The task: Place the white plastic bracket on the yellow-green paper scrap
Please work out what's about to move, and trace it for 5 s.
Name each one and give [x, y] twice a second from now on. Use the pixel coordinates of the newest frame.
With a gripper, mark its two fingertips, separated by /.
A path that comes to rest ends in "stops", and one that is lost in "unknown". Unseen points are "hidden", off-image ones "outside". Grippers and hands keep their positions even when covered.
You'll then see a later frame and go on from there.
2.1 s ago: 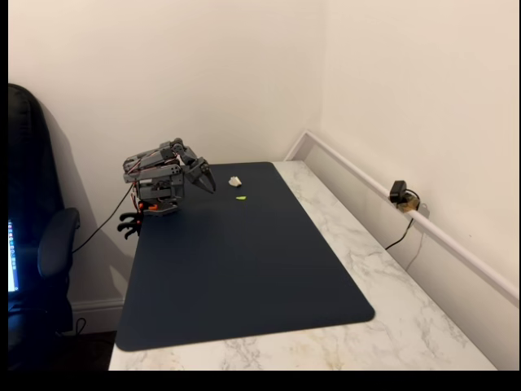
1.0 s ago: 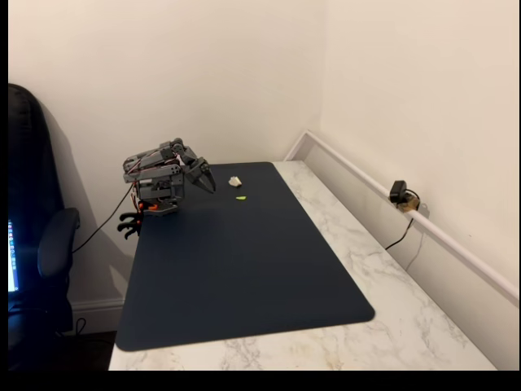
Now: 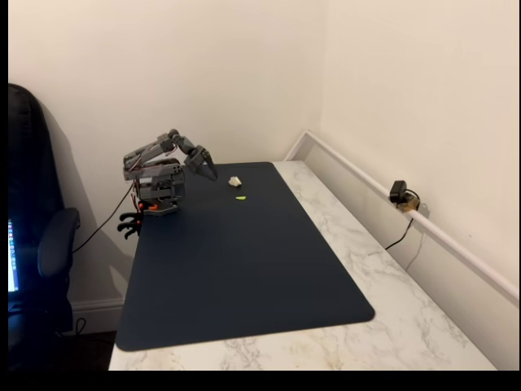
white plastic bracket: [235, 182] [235, 182] [235, 182] [235, 182] [235, 182] [235, 182] [235, 182] [235, 182] [237, 179] [243, 167] [244, 172]
grey robot gripper: [216, 181]/[217, 178] [222, 163]/[223, 161] [224, 165]/[226, 162] [224, 171]/[228, 167] [227, 176]/[231, 171] [230, 180]/[234, 175] [234, 185]/[238, 178] [234, 187]/[239, 180] [235, 183]/[239, 179] [241, 171]/[247, 167] [242, 177]/[249, 172]

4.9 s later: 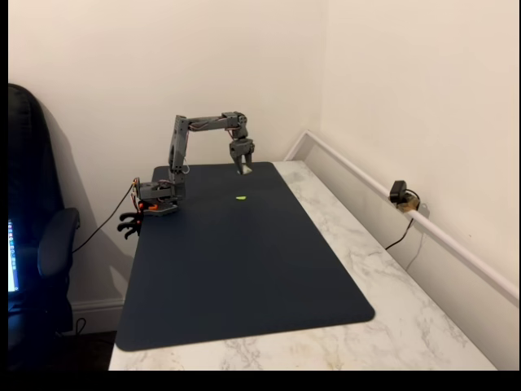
white plastic bracket: [244, 169] [243, 183] [241, 187] [240, 190] [240, 195] stops
grey robot gripper: [242, 174]/[249, 169] [241, 188]/[248, 183] [239, 192]/[247, 187] [237, 195]/[245, 190] [236, 199]/[245, 193] [236, 195]/[246, 188] [237, 179]/[241, 175] [232, 178]/[235, 175] [225, 185]/[227, 182] [219, 190]/[221, 187] [215, 193]/[217, 191]

